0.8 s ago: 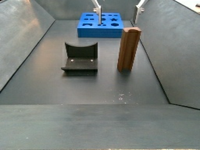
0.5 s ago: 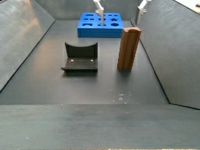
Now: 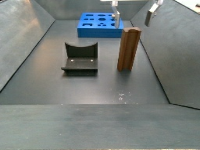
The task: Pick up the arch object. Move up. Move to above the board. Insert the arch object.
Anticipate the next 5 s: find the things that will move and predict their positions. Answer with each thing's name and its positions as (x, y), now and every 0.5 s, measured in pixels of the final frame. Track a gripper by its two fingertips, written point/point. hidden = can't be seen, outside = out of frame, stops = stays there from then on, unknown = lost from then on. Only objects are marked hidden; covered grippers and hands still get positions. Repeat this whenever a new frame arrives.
brown arch block: (129, 49) (129, 49) (127, 48) (125, 48) (125, 44) (125, 38) (124, 23) (121, 12) (119, 7) (118, 4) (115, 1)
gripper: (118, 27)/(144, 25) (113, 33)/(139, 31) (121, 38)/(132, 37) (120, 37)/(131, 36) (120, 36)/(131, 36) (121, 25)/(132, 25) (118, 8)/(131, 8) outside outside outside outside

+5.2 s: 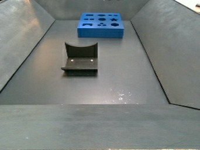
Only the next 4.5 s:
brown arch block: (114, 0) (110, 1) (106, 1) (100, 3) (94, 5) (88, 8) (86, 10) (87, 11) stops

